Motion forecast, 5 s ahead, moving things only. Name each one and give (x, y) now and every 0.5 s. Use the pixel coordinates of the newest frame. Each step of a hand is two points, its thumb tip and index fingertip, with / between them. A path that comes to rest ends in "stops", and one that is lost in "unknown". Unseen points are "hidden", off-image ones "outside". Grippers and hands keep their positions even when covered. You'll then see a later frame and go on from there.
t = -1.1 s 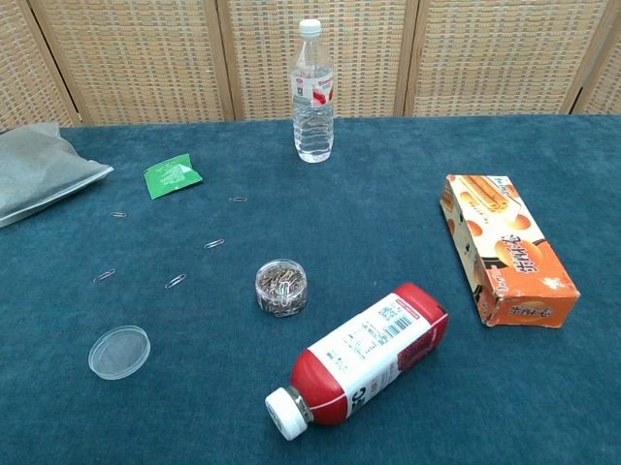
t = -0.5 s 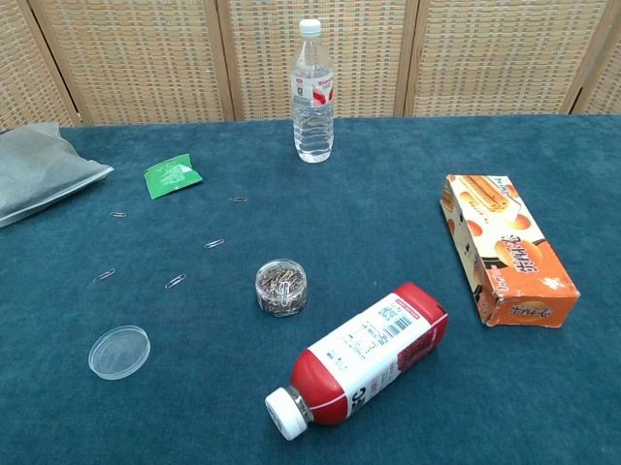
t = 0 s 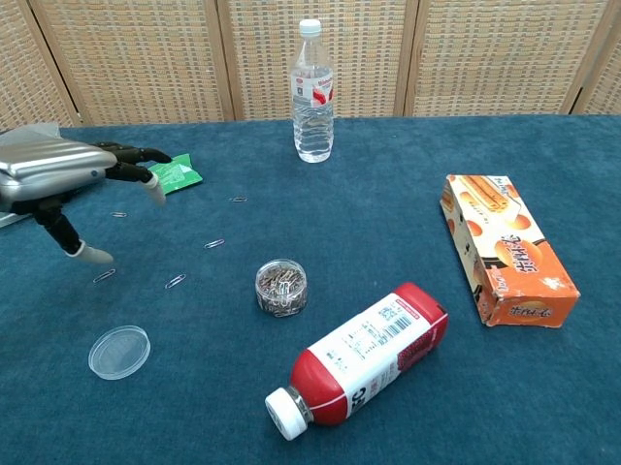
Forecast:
silver paper clip: (176, 281) (176, 281) (176, 281) (176, 281) (176, 281) (176, 281) (175, 279) (180, 277) (169, 279) (213, 230) (249, 255)
five-fingered robot hand: (111, 260)/(162, 202) (163, 286)/(191, 257) (161, 294)/(185, 268) (159, 294)/(183, 270) (164, 293)/(180, 273) (164, 291)/(173, 270) (166, 289)/(186, 267) (173, 288)/(183, 278) (173, 286)/(175, 281) (221, 238)/(220, 232) (254, 263)/(256, 257)

